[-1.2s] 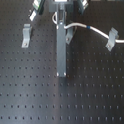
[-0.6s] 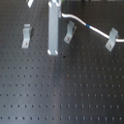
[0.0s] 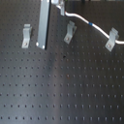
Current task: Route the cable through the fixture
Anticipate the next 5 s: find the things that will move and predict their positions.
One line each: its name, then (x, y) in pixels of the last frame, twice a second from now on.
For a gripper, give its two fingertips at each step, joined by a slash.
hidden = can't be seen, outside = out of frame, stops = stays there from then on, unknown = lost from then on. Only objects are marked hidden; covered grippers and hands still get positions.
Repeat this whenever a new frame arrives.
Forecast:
white cable with blue tape: (91, 24) (92, 24) (91, 25) (91, 25) (91, 26) (90, 27) (89, 28) (93, 27) (90, 29) stops
robot gripper: (63, 15)/(65, 13) (64, 15)/(66, 13) (64, 15)/(66, 13) (64, 15)/(67, 14) (64, 15)/(67, 14) (64, 15)/(67, 14) (64, 15)/(67, 15) (69, 17)/(72, 17) (67, 18)/(70, 18) (66, 19)/(69, 19) (66, 20)/(69, 19)

